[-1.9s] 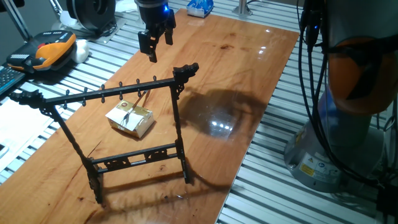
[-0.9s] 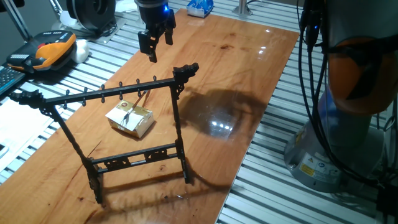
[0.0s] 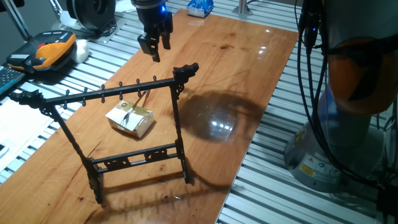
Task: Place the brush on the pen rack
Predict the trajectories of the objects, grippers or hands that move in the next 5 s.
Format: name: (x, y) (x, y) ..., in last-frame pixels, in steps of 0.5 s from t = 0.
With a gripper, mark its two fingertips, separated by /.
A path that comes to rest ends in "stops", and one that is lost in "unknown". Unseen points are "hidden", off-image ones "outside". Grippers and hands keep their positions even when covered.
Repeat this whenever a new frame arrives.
gripper: (157, 60)/(167, 48) (160, 58)/(164, 53) (162, 56)/(162, 56) (162, 56)/(162, 56) (161, 58)/(161, 58) (156, 64)/(156, 64) (152, 70)/(152, 70) (147, 77)/(147, 77) (145, 81)/(145, 81) (143, 85)/(143, 85) (142, 86)/(142, 86)

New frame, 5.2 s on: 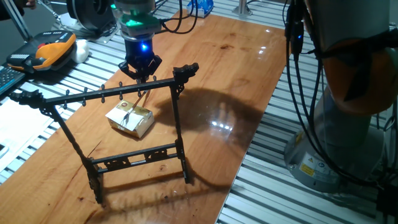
gripper: (143, 86)/(143, 86) (143, 86)/(143, 86) (142, 88)/(142, 88) (142, 92)/(142, 92) (138, 97)/(138, 97) (139, 97)/(139, 97) (138, 97)/(138, 97) (139, 97)/(139, 97) (139, 97)/(139, 97) (137, 98)/(137, 98) (134, 99)/(134, 99)

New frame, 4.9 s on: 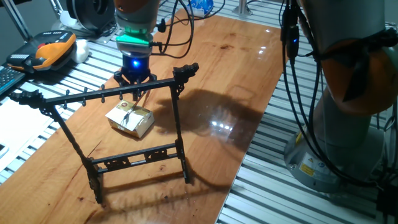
gripper: (135, 99)/(135, 99) (133, 100)/(133, 100) (131, 101)/(133, 101) (127, 101)/(135, 102) (127, 100)/(135, 103) (127, 102)/(135, 103) (125, 104)/(133, 106) (127, 103)/(135, 105) (127, 105)/(136, 106) (128, 106)/(135, 107) (129, 107)/(132, 108)

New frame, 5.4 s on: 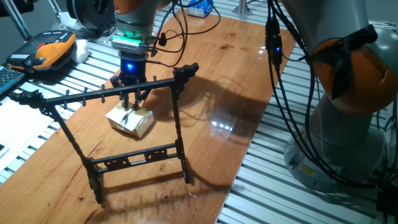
thin calligraphy brush: (138, 101) (137, 101) (135, 101) (134, 100) (132, 98) (130, 96) (127, 95) stops
gripper: (127, 107)/(134, 108) (126, 109)/(134, 111) (129, 109)/(132, 109) (130, 107)/(132, 107) (128, 103)/(130, 104) (125, 103)/(128, 104) (122, 103)/(125, 103) stops

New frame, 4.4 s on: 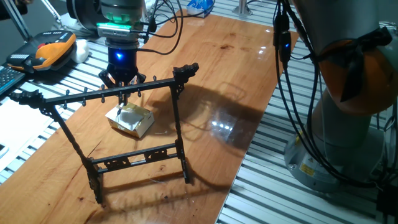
thin calligraphy brush: (126, 96) (126, 96) (126, 97) (127, 98) (127, 93) (125, 81) (124, 71) (123, 62) stops
gripper: (121, 103)/(124, 103) (121, 103)/(124, 103) (121, 103)/(124, 103) (123, 103)/(125, 104) (123, 99)/(125, 99) (118, 87)/(121, 88) (119, 78)/(122, 79) (119, 67)/(122, 68) stops

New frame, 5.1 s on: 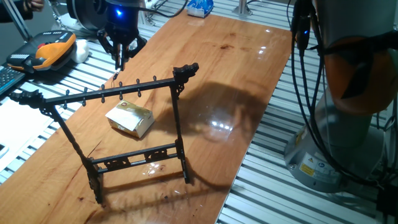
thin calligraphy brush: (123, 62) (123, 61) (124, 60) (122, 55) (120, 51) (117, 54) (112, 59) (107, 63) (103, 64) (99, 69) (96, 72)
gripper: (119, 68)/(121, 69) (118, 68)/(121, 69) (118, 68)/(121, 69) (118, 62)/(121, 63) (114, 57)/(116, 57) (111, 62)/(113, 63) (103, 60)/(106, 60) (98, 67)/(100, 68) (92, 67)/(95, 68) (87, 72)/(89, 73) (85, 75)/(88, 76)

